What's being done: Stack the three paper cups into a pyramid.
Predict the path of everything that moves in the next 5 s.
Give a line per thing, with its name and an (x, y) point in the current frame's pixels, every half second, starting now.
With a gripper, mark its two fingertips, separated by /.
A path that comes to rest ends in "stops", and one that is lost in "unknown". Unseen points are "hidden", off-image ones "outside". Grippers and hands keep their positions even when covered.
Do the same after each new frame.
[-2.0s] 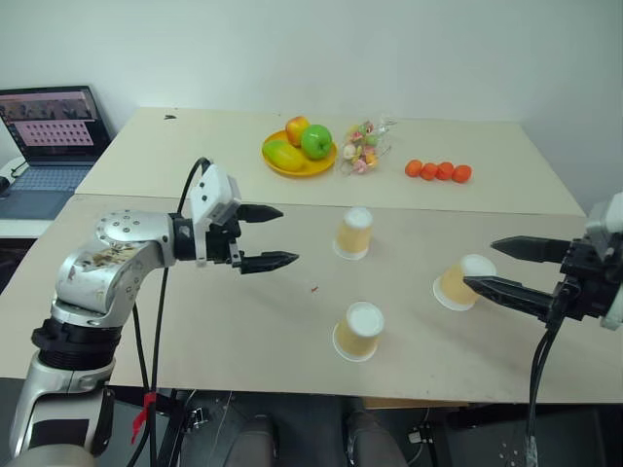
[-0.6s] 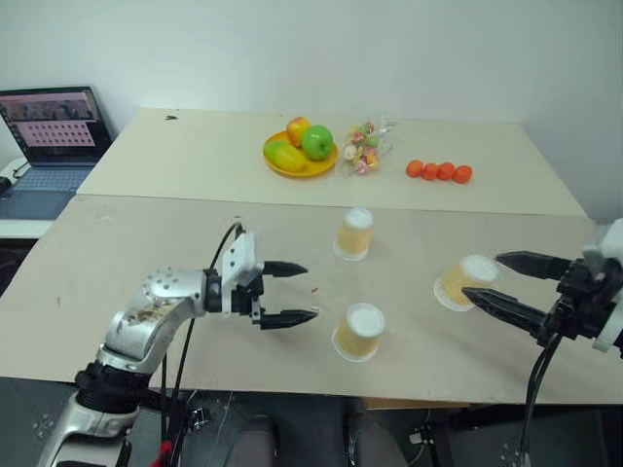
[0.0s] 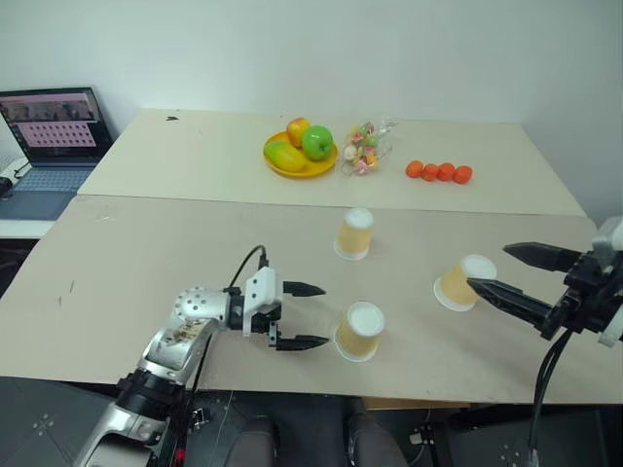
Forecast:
tan paper cup: (358, 332) (358, 332) (363, 332) (343, 312) (322, 291) (302, 278) (296, 276) (294, 272) (297, 273) (293, 273) (289, 273)
left gripper: (326, 292)/(329, 340) (356, 292)/(356, 341) (372, 290)/(370, 339) (351, 275)/(352, 315) (329, 259)/(335, 291) (308, 248)/(316, 276) (300, 247)/(309, 274) (298, 242)/(309, 268) (303, 227)/(317, 264) (283, 200)/(304, 238) (230, 161)/(261, 197)
right gripper: (503, 248)/(467, 280) (514, 246)/(474, 278) (525, 248)/(482, 279) (509, 237)/(469, 269) (493, 226)/(457, 258) (473, 217)/(442, 250) (464, 209)/(436, 243) (465, 210)/(437, 245) (467, 212)/(438, 246) (453, 207)/(424, 240) (411, 194)/(384, 226)

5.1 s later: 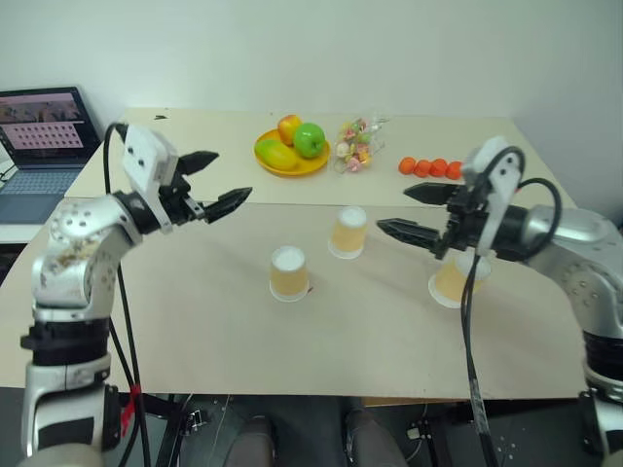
tan paper cup: (347, 233) (347, 233) (347, 233) (347, 233) (347, 233) (347, 233) (350, 235) (368, 246) (369, 273) (347, 278) (329, 278)
left gripper: (219, 154)/(252, 189) (216, 171)/(251, 201) (206, 167)/(244, 197) (209, 167)/(246, 196) (211, 165)/(249, 195) (215, 162)/(252, 193) (217, 168)/(254, 198) (217, 188)/(251, 218) (229, 205)/(258, 239) (235, 219)/(257, 260) (233, 217)/(253, 261)
right gripper: (403, 192)/(376, 223) (363, 178)/(337, 203) (346, 184)/(321, 206) (353, 188)/(328, 207) (357, 194)/(331, 211) (358, 204)/(333, 221) (360, 209)/(336, 226) (380, 217)/(356, 240) (377, 241)/(360, 269) (353, 247)/(338, 275) (334, 247)/(319, 274)

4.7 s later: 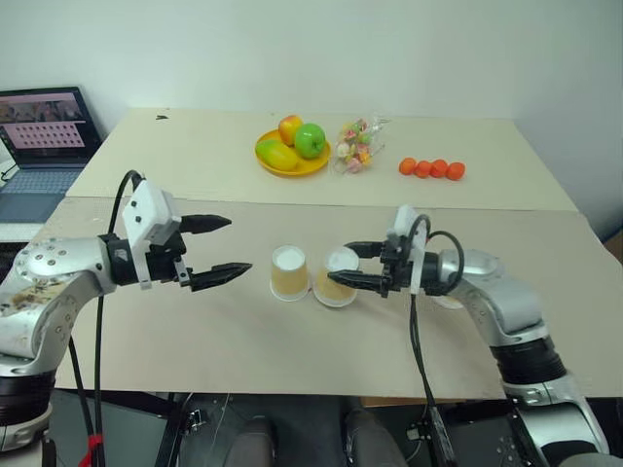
tan paper cup: (337, 277) (323, 278) (322, 281) (321, 283) (325, 286) (327, 286) (327, 286) (327, 286) (324, 285) (321, 285) (318, 285)
left gripper: (232, 222)/(252, 265) (234, 214)/(254, 258) (234, 218)/(254, 262) (234, 221)/(253, 267) (225, 237)/(246, 279) (230, 246)/(250, 285) (236, 242)/(255, 282) (237, 242)/(256, 283) (239, 242)/(257, 284) (247, 242)/(265, 284) (256, 242)/(272, 283)
right gripper: (343, 246)/(327, 274) (328, 248)/(314, 274) (325, 248)/(312, 276) (322, 247)/(310, 278) (362, 223)/(348, 253) (419, 247)/(403, 279) (390, 265)/(371, 294) (371, 265)/(352, 292) (370, 253)/(349, 281) (402, 230)/(379, 260) (434, 207)/(408, 239)

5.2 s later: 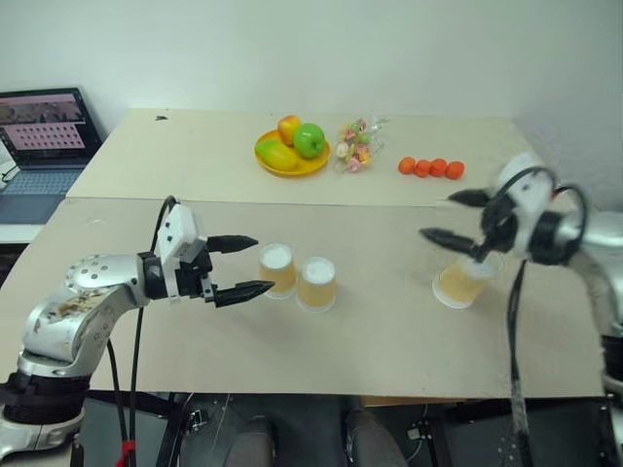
tan paper cup: (459, 280) (459, 280) (459, 280) (457, 279) (456, 279) (453, 251) (407, 221) (348, 231) (314, 233) (303, 231) (288, 243)
left gripper: (259, 242)/(275, 283) (271, 240)/(284, 281) (272, 233)/(285, 273) (270, 229)/(283, 270) (263, 230)/(277, 271) (243, 234)/(261, 275) (234, 252)/(254, 291) (234, 276)/(255, 315) (234, 290)/(255, 328) (235, 293)/(257, 330) (240, 290)/(261, 327)
right gripper: (447, 197)/(420, 231) (520, 249)/(484, 264) (509, 262)/(475, 270) (483, 257)/(451, 266) (476, 254)/(436, 266) (470, 222)/(433, 239) (419, 190)/(385, 214) (349, 199)/(325, 227) (308, 199)/(288, 230) (298, 196)/(277, 229) (283, 207)/(261, 242)

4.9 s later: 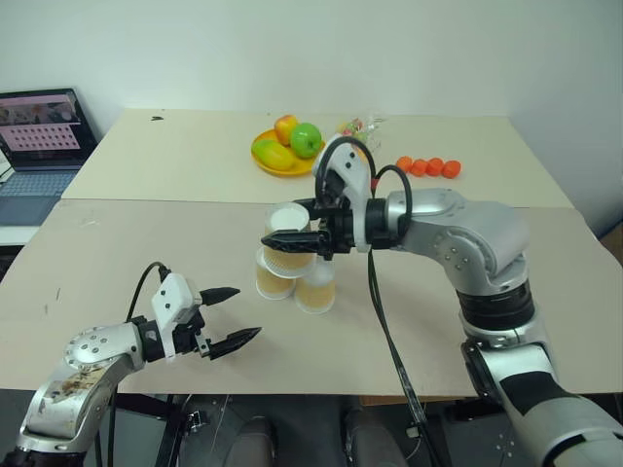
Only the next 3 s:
tan paper cup: (288, 241) (287, 248) (290, 248) (292, 248) (295, 249) stops
left gripper: (240, 290)/(262, 328) (239, 288)/(260, 326) (239, 286)/(260, 324) (239, 284)/(261, 321) (240, 280)/(262, 318) (242, 275)/(263, 313) (233, 265)/(255, 301)
right gripper: (283, 205)/(261, 240) (283, 212)/(260, 247) (289, 211)/(264, 251) (295, 211)/(269, 255) (299, 210)/(272, 256) (298, 175)/(275, 213) (409, 148)/(383, 180)

